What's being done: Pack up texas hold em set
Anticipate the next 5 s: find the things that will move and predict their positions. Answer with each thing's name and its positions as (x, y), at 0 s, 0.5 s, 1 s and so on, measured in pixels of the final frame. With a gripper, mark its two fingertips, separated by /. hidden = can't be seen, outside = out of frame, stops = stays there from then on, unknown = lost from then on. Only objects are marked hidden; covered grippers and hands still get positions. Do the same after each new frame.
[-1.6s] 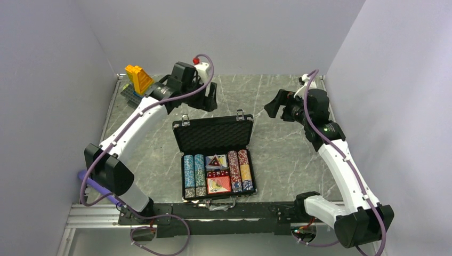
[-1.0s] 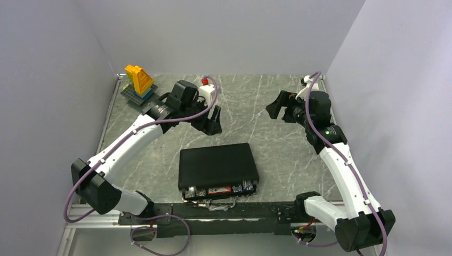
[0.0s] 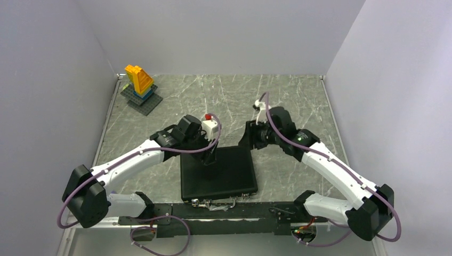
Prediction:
left gripper: (206, 165)/(214, 162) (206, 164)/(214, 161) (206, 163)/(213, 160) (206, 163)/(213, 160) (206, 162)/(213, 159) (206, 161)/(213, 158) (206, 161)/(213, 158) (206, 161)/(213, 158) (203, 158)/(210, 155) (199, 153)/(206, 149) (197, 152)/(204, 148)
right gripper: (241, 146)/(252, 149) (243, 170)/(251, 173) (246, 194)/(249, 198) (244, 199)/(247, 202) (244, 199)/(246, 203) (243, 199)/(244, 203) (240, 199)/(242, 204) (240, 200)/(242, 204) (239, 192)/(242, 196) (237, 178)/(240, 183) (236, 184)/(239, 189)

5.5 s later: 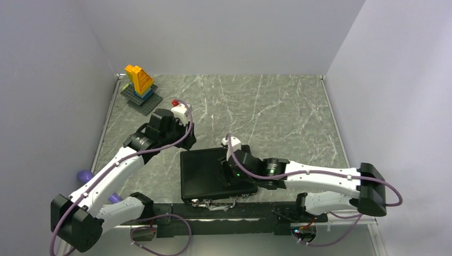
left gripper: (188, 150)/(195, 143) (179, 146)/(185, 139) (177, 145)/(182, 138) (177, 145)/(182, 138) (178, 148)/(183, 141) (178, 149)/(184, 141) (177, 149)/(184, 141) (177, 148)/(184, 141) (176, 148)/(182, 140) (176, 148)/(182, 140) (173, 145)/(178, 137)
right gripper: (221, 181)/(225, 186) (198, 188)/(202, 193) (192, 197)/(196, 201) (192, 199)/(195, 203) (189, 200)/(193, 204) (188, 202)/(192, 205) (190, 203)/(193, 206) (193, 202)/(197, 205) (193, 183)/(196, 189) (190, 187)/(193, 192) (207, 155)/(213, 164)

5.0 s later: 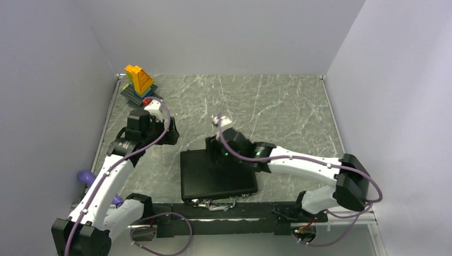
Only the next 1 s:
left gripper: (173, 144)/(178, 136) (167, 145)/(170, 132) (162, 146)/(166, 129)
right gripper: (209, 152)/(215, 161) (269, 131)/(281, 137) (282, 134)/(294, 139)

